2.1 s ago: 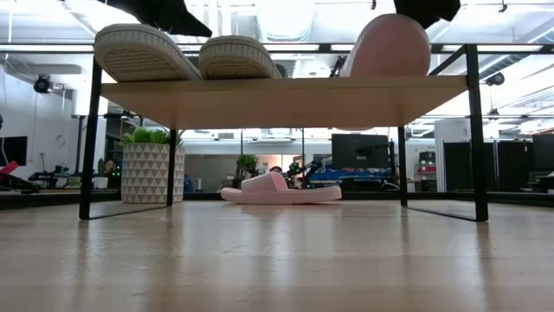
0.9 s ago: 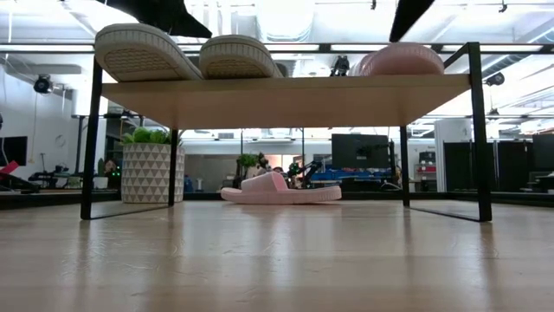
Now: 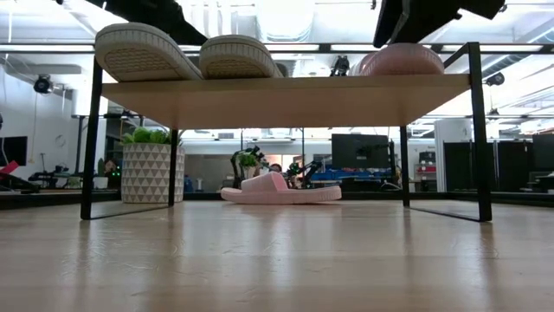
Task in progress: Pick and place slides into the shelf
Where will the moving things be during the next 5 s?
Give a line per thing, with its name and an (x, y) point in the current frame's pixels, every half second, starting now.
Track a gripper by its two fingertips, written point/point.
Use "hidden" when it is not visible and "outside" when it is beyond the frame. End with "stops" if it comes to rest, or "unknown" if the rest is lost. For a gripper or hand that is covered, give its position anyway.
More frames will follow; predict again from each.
pink slide sandal: (395, 65) (397, 60) (399, 54) (402, 50) (406, 47) (411, 44) stops
robot's left gripper: (201, 38)/(206, 41) (201, 39)/(206, 42) (201, 39)/(206, 42) (201, 39)/(206, 42) (201, 39)/(206, 42) (200, 41)/(205, 44) (200, 41)/(205, 45) (200, 41)/(205, 45) (204, 27)/(207, 25) (235, 52)/(239, 42) (240, 109)/(248, 99)
robot's right gripper: (383, 58)/(375, 47) (385, 63)/(381, 55) (386, 56)/(386, 56) (389, 38)/(389, 38) (394, 35)/(394, 35) (399, 25)/(399, 25) (405, 25)/(403, 25) outside outside outside outside

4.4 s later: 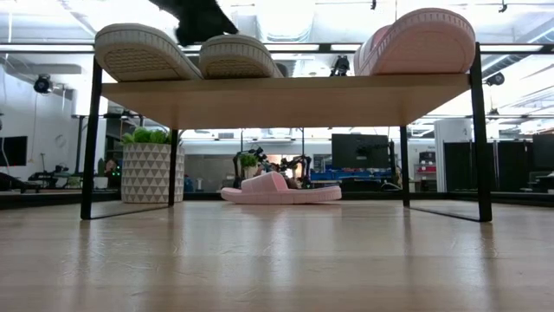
robot's left gripper: (228, 42)/(232, 33) (241, 102)/(248, 91) (236, 117)/(246, 107) (236, 140)/(247, 131) (237, 153)/(248, 143) (237, 162)/(248, 152) (241, 163)/(250, 152) (239, 173)/(249, 164) (242, 183)/(252, 172) (248, 181)/(258, 170) (251, 181)/(261, 169)

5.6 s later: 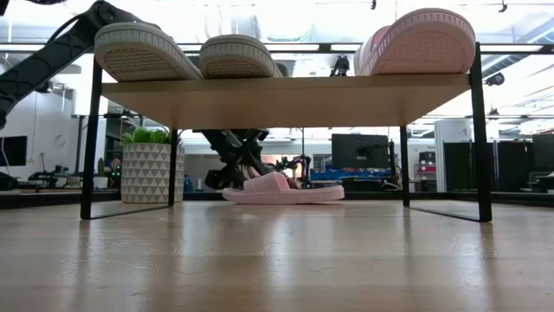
pink slide sandal: (282, 191) (286, 192) (287, 185) (285, 162) (278, 117) (269, 51) (251, 10) (245, 2) (248, 1) hidden hidden
robot's left gripper: (251, 187)/(260, 175) (259, 180)/(260, 180) (263, 164)/(263, 164) (264, 136)/(264, 136) (262, 100)/(262, 100) (247, 36)/(247, 36) outside outside outside outside outside

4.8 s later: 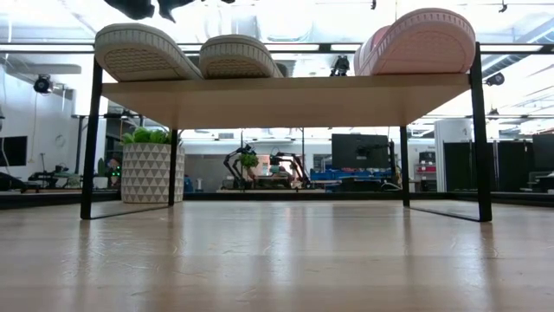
pink slide sandal: hidden hidden hidden hidden (303, 7) (304, 19) (306, 26) (310, 31) (320, 35) (323, 45) (322, 48)
robot's left gripper: outside outside outside outside outside outside outside (191, 3)/outside stops
robot's right gripper: outside outside outside outside outside outside (326, 3)/(326, 3) (333, 7)/(333, 7) (342, 7)/(342, 7) (345, 24)/(345, 24) (341, 27)/(341, 30)

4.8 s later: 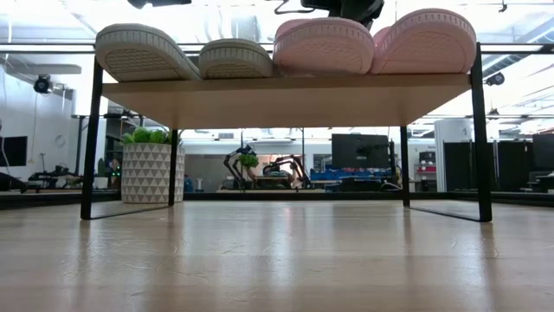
robot's left gripper: outside (189, 0)/outside (189, 0)/outside (182, 18)/(186, 11) (169, 28)/(171, 20) (164, 51)/(166, 45) (160, 51)/(162, 43) (151, 49)/(153, 41) (145, 43)/(147, 34) (142, 37)/(143, 25) (142, 37)/(143, 25)
robot's right gripper: (345, 29)/(345, 29) (344, 24)/(340, 38) (349, 12)/(342, 38) outside outside outside outside outside (308, 25)/(307, 7) (309, 26)/(309, 17) (305, 1)/(305, 1)

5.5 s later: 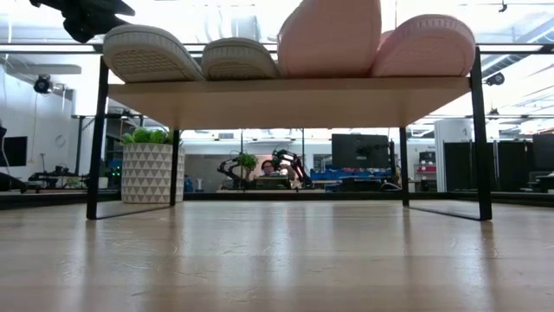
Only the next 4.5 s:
robot's left gripper: (142, 37)/(143, 25) (142, 37)/(143, 25) (142, 36)/(142, 24) (141, 16)/(140, 3) (132, 4)/outside (153, 15)/(147, 1) (144, 30)/(144, 30) (144, 57)/(144, 57) (150, 86)/(150, 86) (151, 92)/(151, 92)
robot's right gripper: (314, 18)/(314, 18) (312, 19)/(312, 16) outside outside outside outside outside outside outside (340, 1)/(340, 1)

